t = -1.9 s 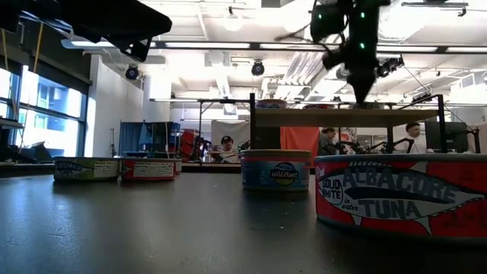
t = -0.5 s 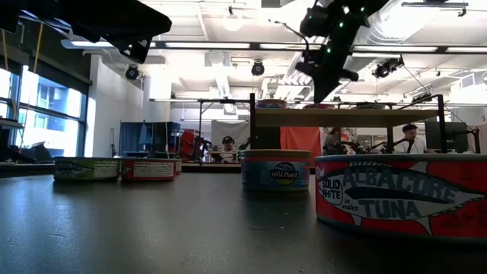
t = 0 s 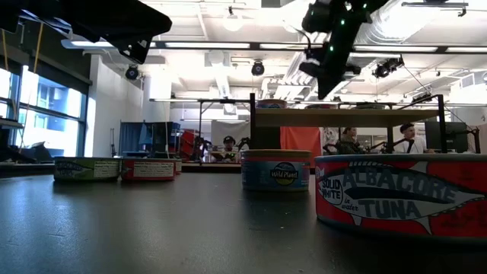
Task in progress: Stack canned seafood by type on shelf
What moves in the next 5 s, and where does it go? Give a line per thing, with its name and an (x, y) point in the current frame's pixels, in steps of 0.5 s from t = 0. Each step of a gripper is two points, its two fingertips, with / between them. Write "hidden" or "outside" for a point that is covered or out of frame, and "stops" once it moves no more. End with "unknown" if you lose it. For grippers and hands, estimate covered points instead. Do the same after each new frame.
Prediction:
blue Wild Planet can: (275, 170) (275, 170) (275, 170) (275, 170) (275, 170) (281, 164) (290, 154) (298, 143) (289, 131) (287, 69) (281, 92)
left gripper: (170, 27)/(169, 21) (160, 26)/(159, 21) (171, 44)/(171, 38) (213, 90)/(216, 83) (254, 136)/(261, 127) (277, 146)/(284, 138) (287, 132)/(292, 126) (297, 119)/(301, 114) (263, 97)/(267, 92) (174, 64)/(178, 58) (155, 44)/(157, 38)
right gripper: (320, 100)/(322, 97) (294, 58)/(295, 54) (288, 38)/(292, 30) (315, 51)/(322, 33) (342, 63)/(353, 37) (344, 88)/(351, 55) (329, 120)/(328, 83) (314, 152)/(304, 111) (296, 136)/(308, 103) (285, 69)/(296, 56) (281, 106)/(285, 80)

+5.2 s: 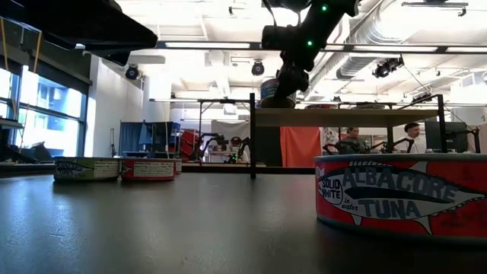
red albacore tuna can: (415, 198) (415, 198) (415, 198) (413, 196) (412, 194) (410, 192) (356, 148) (342, 144) (359, 103) (384, 48) (380, 43)
left gripper: (154, 43)/(156, 37) (154, 43)/(156, 37) (152, 45)/(154, 39) (217, 89)/(225, 79) (282, 133)/(296, 119) (346, 177)/(367, 160) (339, 102)/(347, 93) (335, 89)/(340, 81) (289, 81)/(295, 74) (233, 69)/(239, 64) (192, 59)/(196, 54)
right gripper: (277, 107)/(282, 81) (275, 97)/(279, 86) (260, 19)/(258, 11) outside outside outside (452, 81)/(373, 87) (434, 91)/(366, 84) (415, 68)/(375, 56) (396, 36)/(390, 21) (376, 42)/(382, 26)

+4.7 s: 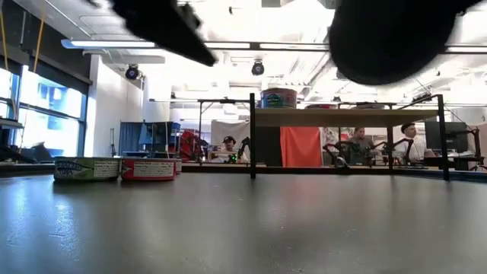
red albacore tuna can: (394, 27) (371, 54) (347, 81) (333, 98) (331, 102) (329, 105) (327, 105) (327, 105) hidden hidden (327, 105)
green albacore tuna can: (87, 169) (87, 169) (87, 169) (87, 169) (87, 169) (87, 169) (87, 169) (87, 169) (124, 180) (170, 194) (196, 201)
left gripper: (211, 65)/(216, 60) (179, 56)/(183, 50) (148, 47)/(149, 41) (128, 41)/(128, 34) (124, 39)/(124, 32) (119, 37)/(119, 30) (118, 42)/(118, 36) (125, 92)/(128, 88) (86, 101)/(109, 98) (35, 99)/(83, 99) (46, 159)/(120, 138)
right gripper: (388, 23)/(396, 8) (368, 55)/(372, 37) (348, 88)/(349, 67) (335, 106)/(334, 87) (332, 102)/(333, 91) (330, 97)/(332, 96) (313, 67)/(315, 64) (319, 59)/(317, 50) (299, 79)/(297, 69) (274, 105)/(272, 96) (213, 73)/(214, 65)

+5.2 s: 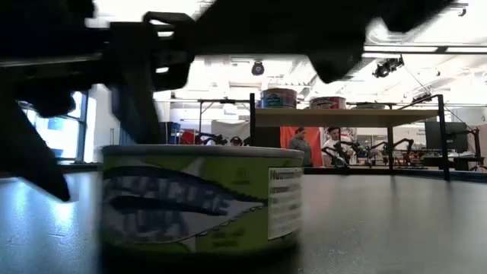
green albacore tuna can: (201, 202) (217, 193) (214, 189) (196, 154) (191, 184) (194, 183) (198, 161) (197, 127) (189, 134) (293, 54) (344, 57)
left gripper: (66, 199)/(152, 164) (139, 167)/(167, 160) (172, 155)/(185, 145) (201, 50)/(187, 67) (178, 65)/(175, 66) (145, 119)/(157, 108) (171, 136)/(186, 126) (181, 83)/(189, 76) (187, 84)/(195, 76) (157, 77)/(163, 70) (146, 70)/(151, 63)
right gripper: (179, 46)/(183, 37) outside (293, 68)/(255, 53) (224, 122)/(215, 73) (223, 132)/(224, 104) (265, 85)/(257, 75) (263, 87)/(258, 63) (239, 142)/(241, 90) (204, 145)/(223, 101) (298, 41)/(312, 24) (345, 46)/(354, 33)

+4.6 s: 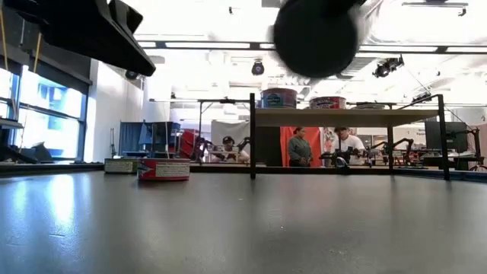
green albacore tuna can: (320, 33) (350, 63) (380, 92) (382, 97) (384, 101) stops
blue Wild Planet can: hidden hidden hidden hidden hidden hidden hidden hidden (464, 179) (464, 179) (433, 178)
left gripper: (149, 75)/(154, 68) (145, 68)/(150, 62) (140, 62)/(145, 55) (136, 61)/(141, 53) (132, 59)/(137, 51) (134, 64)/(139, 56) (143, 77)/(148, 70) (149, 74)/(153, 67) (147, 72)/(151, 66) (170, 77)/(175, 69) (193, 75)/(198, 64)
right gripper: (323, 15)/(335, 4) (350, 53)/(359, 40) (377, 91)/(383, 76) (364, 82)/(368, 71) (350, 73)/(353, 66) (342, 67)/(344, 62) outside outside (298, 65)/(293, 58) outside outside

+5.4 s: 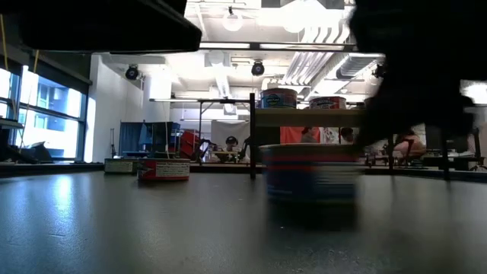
blue Wild Planet can: (310, 174) (283, 173) (281, 173) (269, 155) (262, 151) (255, 147) (248, 144) (250, 146) (295, 145) (326, 144) (323, 145)
left gripper: (196, 47)/(200, 34) (216, 92)/(225, 78) (252, 164)/(266, 148) (262, 127)/(267, 119) (260, 114)/(266, 106) (258, 101)/(264, 93) (244, 94)/(252, 88) (191, 119)/(211, 115) (209, 146)/(238, 130) (260, 105)/(279, 90) (272, 112)/(289, 99)
right gripper: (353, 150)/(356, 143) outside outside (339, 23)/(335, 14) (305, 67)/(312, 48) (272, 111)/(289, 83) (242, 145)/(266, 111) (238, 139)/(259, 115) (290, 134)/(303, 117) (320, 130)/(332, 115) (316, 131)/(327, 116)

